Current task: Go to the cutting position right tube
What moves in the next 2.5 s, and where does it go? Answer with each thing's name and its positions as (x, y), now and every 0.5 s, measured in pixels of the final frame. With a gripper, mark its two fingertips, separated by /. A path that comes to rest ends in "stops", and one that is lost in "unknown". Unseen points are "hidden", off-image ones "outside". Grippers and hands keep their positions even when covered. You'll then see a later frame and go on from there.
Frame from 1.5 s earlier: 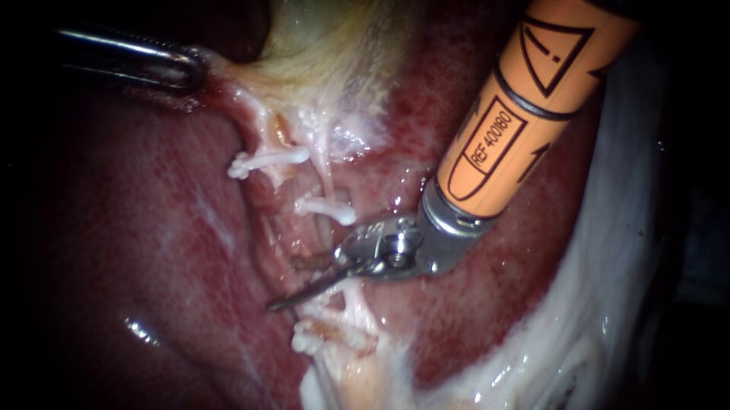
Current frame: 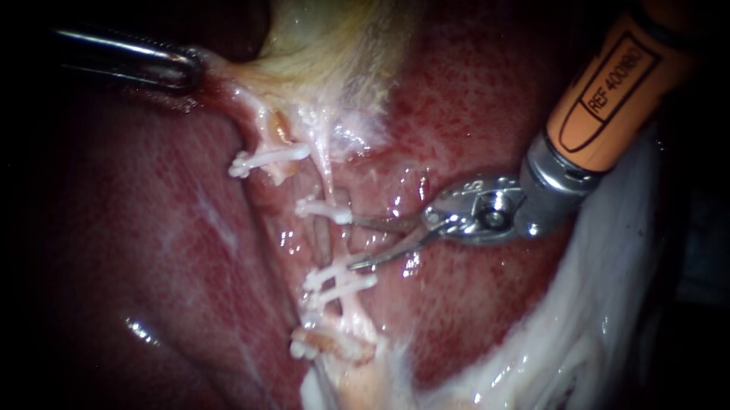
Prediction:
thin pink tube with three white clips: (339, 247) (338, 247) (334, 247) (327, 247) (321, 249) (322, 249)
cut tube stump with white clips: (333, 359) (332, 359) (329, 361) (325, 363) (317, 368) (315, 370)
right gripper (scissors): (349, 266)/(350, 220) (326, 281)/(333, 239) (304, 286)/(294, 246) (269, 278)/(251, 241) (253, 285)/(238, 245) (251, 286)/(236, 243)

